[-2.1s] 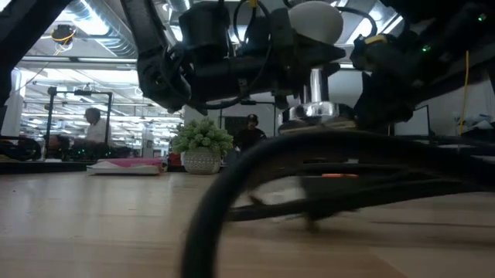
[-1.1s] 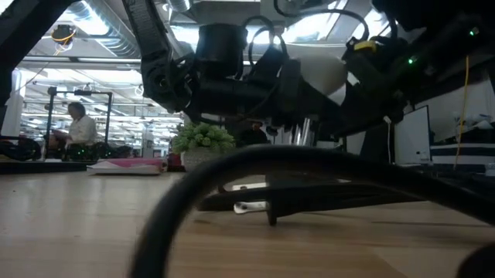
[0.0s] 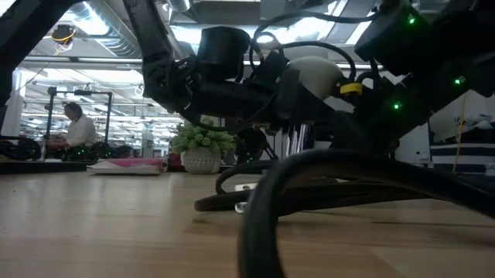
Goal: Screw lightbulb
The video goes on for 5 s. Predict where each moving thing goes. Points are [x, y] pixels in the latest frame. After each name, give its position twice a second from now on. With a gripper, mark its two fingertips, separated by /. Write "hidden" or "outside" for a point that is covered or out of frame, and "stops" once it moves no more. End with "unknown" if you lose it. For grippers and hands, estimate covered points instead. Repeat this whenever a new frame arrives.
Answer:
white light bulb: [313, 84] [304, 93] [310, 94] [317, 96] [318, 99] [320, 100] [321, 101] [313, 101] [307, 101] stops
black power cord with switch: [360, 212] [307, 212] [282, 207] [280, 203] [280, 203] [277, 201] [275, 200] [274, 200] [270, 201] [266, 202] [265, 202]
robot's left gripper: [332, 121]/[339, 117] [322, 125]/[328, 122] [325, 111]/[332, 108] [330, 127]/[337, 125] [323, 130]/[335, 126] [315, 146]/[331, 142] [318, 144]/[335, 139] [318, 135]/[335, 130] [298, 136]/[312, 134] [278, 136]/[290, 131] [260, 116]/[269, 102]
robot's right gripper: [324, 165]/[335, 164] [334, 165]/[345, 162] [358, 117]/[367, 115] [361, 111]/[370, 109] [360, 112]/[369, 110] [356, 109]/[366, 109] stops

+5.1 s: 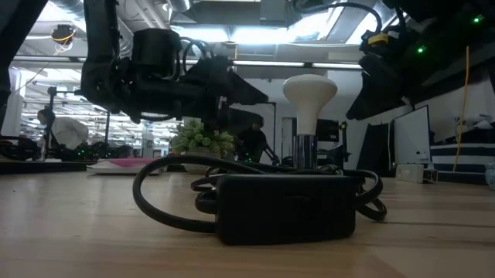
black power cord with switch: [265, 202] [265, 202] [265, 202] [265, 202] [263, 202] [258, 203] [250, 204] [247, 205] [246, 205] [242, 205] [239, 205]
robot's left gripper: [260, 118]/[269, 102] [277, 118]/[288, 97] [297, 122]/[309, 111] [310, 127]/[324, 116] [317, 123]/[331, 114] [320, 124]/[327, 119] stops
robot's right gripper: [351, 108]/[360, 110] [348, 104]/[358, 106] [348, 104]/[358, 106] [349, 105]/[358, 107] [348, 117]/[355, 121] [315, 136]/[324, 144] [301, 163]/[311, 175] [316, 184]/[327, 191] [351, 178]/[364, 180] [348, 157]/[361, 157] [334, 150]/[348, 150]

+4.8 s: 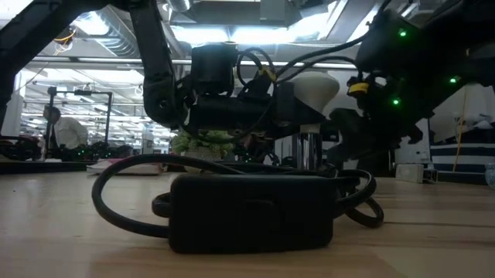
white light bulb: [312, 99] [312, 98] [312, 98] [298, 65] [283, 31] [276, 8] [272, 1] [270, 1] [271, 1] [274, 1] [277, 3]
chrome lamp socket base: [309, 158] [308, 158] [306, 158] [310, 122] [313, 87] [316, 53] [313, 31] [312, 23] [313, 20] [317, 17] [319, 20]
black power cord with switch: [240, 205] [237, 205] [234, 205] [239, 196] [244, 187] [237, 180] [233, 174] [234, 173] [234, 173] [245, 173] [287, 171]
robot's left gripper: [319, 125]/[327, 121] [319, 125]/[327, 120] [319, 125]/[326, 120] [319, 115]/[326, 108] [306, 70]/[311, 58] [297, 21]/[300, 7] [294, 8]/outside [294, 5]/outside [295, 3]/outside stops
robot's right gripper: [342, 150]/[356, 150] [340, 162]/[353, 162] [330, 158]/[343, 165] [319, 116]/[330, 126] [338, 27]/[344, 48] [339, 31]/[346, 52] [302, 67]/[314, 84] [286, 65]/[297, 82] [286, 75]/[295, 85] [296, 81]/[297, 82] [314, 77]/[315, 77]

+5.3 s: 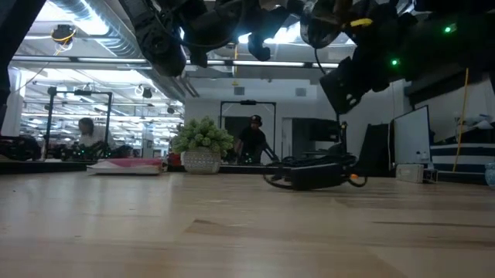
white light bulb: [278, 4] [279, 8] [276, 19] [278, 31] [278, 33] [277, 29] [276, 25] [280, 25] [288, 27] [285, 83] [272, 131]
chrome lamp socket base: [319, 22] [319, 31] [319, 47] [306, 73] [294, 82] [284, 81] [273, 79] [266, 104] [260, 146] stops
black power cord with switch: [316, 171] [340, 164] [358, 156] [358, 154] [341, 159] [311, 167] [282, 176] [273, 179] [277, 178] [274, 179] [275, 181]
robot's left gripper: [297, 0]/outside [303, 7]/outside [296, 30]/[298, 13] [294, 56]/[299, 43] [294, 53]/[298, 39] [298, 49]/[303, 36] [297, 54]/[303, 43] [298, 44]/[302, 30] [296, 45]/[301, 32] [291, 99]/[299, 89] [270, 147]/[280, 140]
robot's right gripper: [331, 75]/[331, 74] [342, 65]/[342, 65] [348, 44]/[348, 44] [348, 40]/[349, 39] [303, 54]/[304, 55] [291, 78]/[291, 79] [274, 56]/[274, 57] [268, 89]/[269, 89] [287, 103]/[288, 103] [295, 122]/[296, 122] [291, 130]/[292, 130]

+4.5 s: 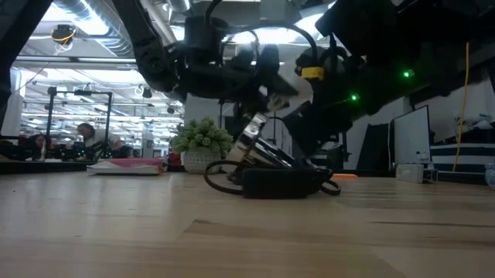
white light bulb: [285, 83] [272, 131] [263, 151] [255, 155] [252, 156] stops
chrome lamp socket base: [260, 148] [257, 148] [257, 147] [257, 146] [257, 146] [257, 146] [257, 146] [257, 146] [257, 146] [261, 154] [287, 157]
black power cord with switch: [274, 179] [275, 181] [276, 181] [286, 183] [286, 183] [286, 183] [286, 183] [287, 184] [287, 184] [317, 184] [340, 175]
robot's left gripper: [291, 99]/[299, 89] [270, 147]/[280, 140] [253, 170]/[263, 166] [244, 175]/[253, 174] [241, 175]/[249, 177] [242, 166]/[254, 166] [234, 172]/[244, 175] [240, 133]/[250, 133] [226, 152]/[236, 146] [225, 154]/[235, 144] [251, 170]/[265, 160]
robot's right gripper: [295, 122]/[296, 122] [291, 130]/[292, 130] [291, 131]/[291, 130] [290, 132]/[291, 132] [290, 132]/[291, 132] [290, 133]/[291, 132] [291, 134]/[291, 133] [291, 136]/[291, 136] [291, 136]/[291, 136] [279, 128]/[280, 128] [252, 106]/[253, 106]

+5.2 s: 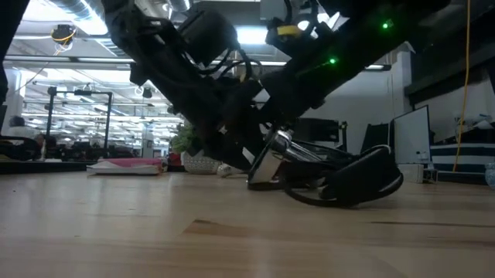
chrome lamp socket base: [284, 157] [299, 137] [297, 136] [307, 129] [305, 133] [298, 135] [301, 137] [316, 110] [310, 140] [308, 158] [309, 156]
black power cord with switch: [339, 175] [349, 175] [351, 174] [354, 174] [353, 173] [348, 172] [353, 174] [333, 178] [355, 181] [367, 182] [362, 181]
robot's left gripper: [250, 169]/[264, 162] [255, 164]/[268, 156] [260, 140]/[272, 130] [263, 137]/[274, 125] [262, 112]/[271, 99] [263, 105]/[269, 87] [283, 145]/[292, 134] [297, 141]/[309, 131] [279, 178]/[290, 175] [260, 185]/[269, 184] [226, 172]/[231, 172]
robot's right gripper: [258, 109]/[258, 109] [295, 73]/[295, 73] [313, 77]/[314, 76] [317, 77]/[317, 76] [317, 77]/[317, 76] [314, 76]/[314, 76] [306, 73]/[306, 73] [279, 59]/[279, 59] [278, 115]/[279, 115] [279, 139]/[279, 139] [278, 140]/[280, 139]

